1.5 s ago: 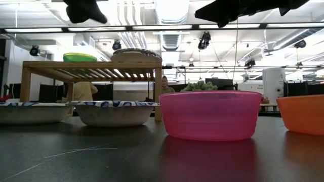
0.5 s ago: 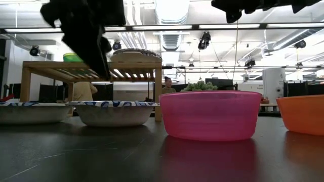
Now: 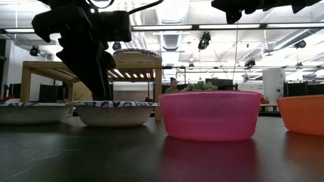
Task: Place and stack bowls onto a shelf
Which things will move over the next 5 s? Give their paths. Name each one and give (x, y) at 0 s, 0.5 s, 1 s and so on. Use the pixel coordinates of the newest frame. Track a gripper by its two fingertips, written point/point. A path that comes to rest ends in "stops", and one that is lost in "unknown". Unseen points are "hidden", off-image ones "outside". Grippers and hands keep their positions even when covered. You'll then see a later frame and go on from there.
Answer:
white paper bowl with blue pattern: (114, 113) (121, 91) (128, 68) (134, 50) (134, 48) (135, 46) (135, 45) (134, 49) (134, 53) stops
left gripper: (104, 111)/(111, 108) (107, 82)/(114, 78) (110, 53)/(117, 48) (114, 30)/(121, 26) (120, 34)/(126, 30) (127, 37)/(131, 34) (132, 40)/(134, 38) (130, 42)/(132, 39) (128, 43)/(130, 40) (121, 30)/(123, 27) (114, 17)/(117, 14)
right gripper: (211, 6)/(212, 2) (211, 6)/(212, 2) (211, 6)/(212, 2) (211, 6)/(212, 3) (211, 6)/(212, 3) (211, 6)/(212, 3) (211, 7)/(212, 3) (211, 7)/(212, 3) (211, 7)/(212, 4) (208, 11)/(209, 6) (204, 15)/(207, 9)

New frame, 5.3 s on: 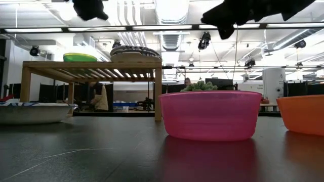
pink plastic bowl: (210, 115) (210, 115) (210, 114) (210, 107) (209, 99) (197, 97) (166, 104) (143, 108) (133, 112) (123, 115) (109, 72)
left gripper: (105, 20)/(108, 18) (97, 36)/(100, 33) (95, 38)/(99, 35) (99, 41)/(103, 38) (103, 45)/(107, 41) (109, 51)/(112, 47) (117, 62)/(120, 59) (120, 77)/(126, 74) (115, 98)/(129, 95) (110, 118)/(133, 116) (101, 77)/(116, 74)
right gripper: (200, 21)/(203, 15) (194, 40)/(196, 34) (207, 66)/(210, 65) (198, 71)/(204, 72) (190, 76)/(198, 78) (177, 82)/(186, 86) (159, 91)/(165, 94) (149, 94)/(152, 96) (151, 86)/(154, 89) (153, 79)/(155, 82) (166, 49)/(168, 50)

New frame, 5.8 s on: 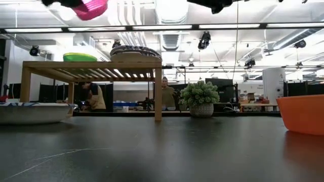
pink plastic bowl: (88, 4) (82, 32) (82, 43) (82, 46) (80, 51) (80, 54) stops
left gripper: (86, 12)/(90, 8) (78, 34)/(80, 30) (76, 42)/(78, 39) (78, 43)/(80, 41) (78, 45)/(81, 44) (77, 46)/(82, 47) (78, 52)/(83, 53) (88, 46)/(93, 46) (93, 35)/(97, 31) (63, 50)/(69, 47) (43, 70)/(50, 68)

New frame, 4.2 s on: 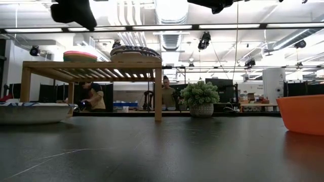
white paper bowl with blue pattern: (29, 113) (29, 113) (32, 107) (34, 102) (43, 93) (79, 73) (115, 53) (137, 45) (139, 51) stops
left gripper: (92, 31)/(96, 25) (44, 63)/(51, 62) (43, 75)/(49, 72) (42, 86)/(46, 83) (48, 91)/(51, 87) (80, 70)/(83, 67) (113, 49)/(116, 47) (133, 40)/(135, 38) (133, 40)/(136, 38) (128, 27)/(131, 25) (115, 5)/(118, 3)
right gripper: (187, 2)/(189, 0) (188, 5)/(188, 2) (188, 7)/(189, 2) (189, 8)/(189, 3) (191, 10)/(191, 5) (198, 12)/(199, 8) (205, 15)/(207, 11) (210, 17)/(212, 13) (210, 19)/(212, 15) (208, 19)/(210, 14) (197, 19)/(195, 14)

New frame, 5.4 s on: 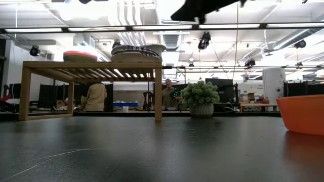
left gripper: (84, 4)/(87, 3) (80, 6)/(84, 5) (81, 8)/(85, 6) (81, 8)/(85, 6) (93, 7)/(96, 5) (104, 6)/(107, 4) (116, 5)/(119, 3) outside outside outside outside
right gripper: (173, 20)/(171, 17) (160, 44)/(158, 42) (159, 51)/(156, 48) (156, 41)/(154, 39) (161, 32)/(159, 29) (166, 22)/(165, 19) (172, 13)/(170, 9) (224, 30)/(227, 27) (276, 47)/(283, 44) (295, 77)/(303, 74) (291, 115)/(297, 111)

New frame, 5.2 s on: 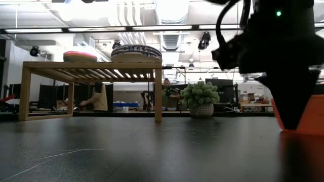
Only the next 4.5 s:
orange plastic bowl: (309, 115) (210, 75) (143, 44) (126, 29) (123, 28) (124, 32) (124, 37) (120, 29) (97, 21) (79, 15)
left gripper: outside outside outside (104, 33)/(115, 24) (103, 38)/(115, 28) (102, 42)/(111, 35) (101, 41)/(106, 38) (94, 32)/(98, 29) (84, 17)/(88, 15) (76, 6)/(80, 4)
right gripper: (290, 130)/(295, 126) (204, 75)/(205, 70) (151, 36)/(150, 31) (146, 19)/(148, 15) (150, 15)/(152, 10) (151, 17)/(154, 11) (155, 18)/(158, 9) (162, 14)/(160, 5) (168, 11)/(165, 5) (172, 9)/(170, 6)

